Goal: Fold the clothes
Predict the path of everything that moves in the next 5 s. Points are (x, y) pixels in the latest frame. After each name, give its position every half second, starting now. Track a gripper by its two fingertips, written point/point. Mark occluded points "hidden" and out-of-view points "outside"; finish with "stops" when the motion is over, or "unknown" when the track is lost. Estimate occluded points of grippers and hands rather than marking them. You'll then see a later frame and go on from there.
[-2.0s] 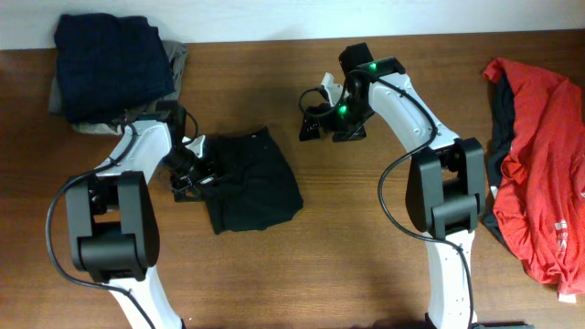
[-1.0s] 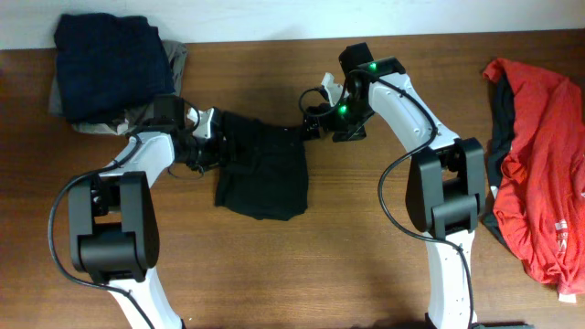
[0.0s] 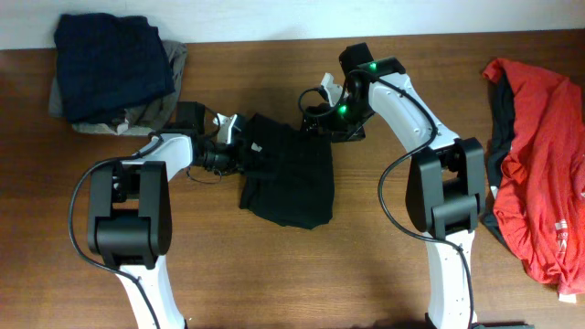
folded black garment: (288, 172) (271, 137) (247, 104) (212, 80) (165, 58) (143, 56) (124, 58) (116, 63) (117, 67) stops
robot's left gripper: (264, 161)/(264, 161) (250, 119)/(252, 119) (227, 86)/(229, 87) (188, 63)/(190, 64) (146, 39)/(148, 40) (108, 41)/(111, 41) (83, 46)/(86, 46) (42, 53)/(88, 52) (58, 47)/(92, 45) (60, 29)/(93, 27) (93, 61)/(125, 58)
robot's right gripper: (300, 138)/(332, 140) (302, 141)/(335, 142) (313, 147)/(347, 149) (323, 147)/(357, 150) (324, 150)/(359, 154) (325, 153)/(360, 157) stops

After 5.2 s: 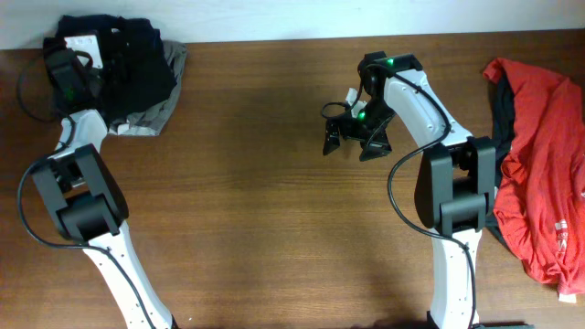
robot's left gripper: (91, 56)/(123, 54) (82, 18)/(121, 18) (119, 48)/(157, 48) (79, 35)/(122, 32) (67, 60)/(107, 54) (64, 50)/(106, 43) (62, 28)/(108, 26) (122, 68)/(165, 78) (214, 73)/(247, 98) stops
robot's right gripper: (325, 153)/(361, 159) (325, 152)/(360, 158) (325, 154)/(361, 160) (325, 154)/(361, 160) (325, 154)/(360, 160) (335, 146)/(374, 153) (371, 125)/(421, 131) (347, 181)/(405, 172) (429, 214)/(495, 205) (491, 195)/(569, 200) (495, 194)/(573, 199)

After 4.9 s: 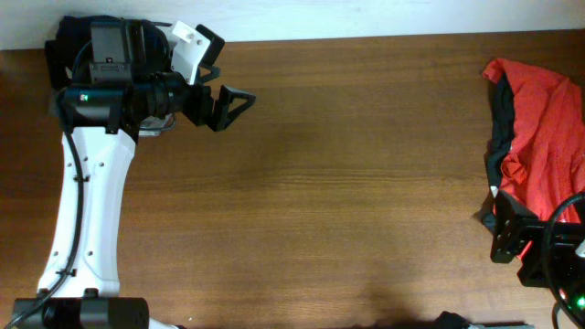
robot's left gripper: (218, 72)/(250, 98) (218, 72)/(250, 98) (218, 72)/(250, 98) (218, 72)/(250, 98) (218, 72)/(250, 98) (218, 72)/(250, 98) (218, 72)/(250, 98) (218, 72)/(250, 98) (218, 72)/(250, 98) (217, 81)/(249, 105) (200, 111)/(246, 120)
robot's right gripper: (494, 194)/(573, 199) (495, 194)/(574, 199) (554, 191)/outside (578, 197)/outside (482, 187)/(517, 216) (450, 189)/(482, 207) (430, 194)/(472, 203) (422, 197)/(470, 199) stops

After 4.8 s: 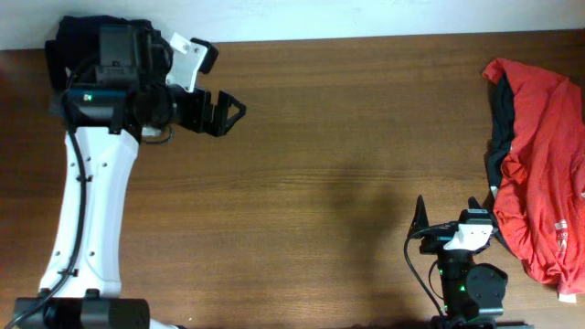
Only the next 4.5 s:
robot's left gripper: (201, 98)/(241, 111) (190, 131)/(238, 139) (162, 184)/(210, 185) (146, 202)/(195, 197) (145, 213)/(194, 210) stops

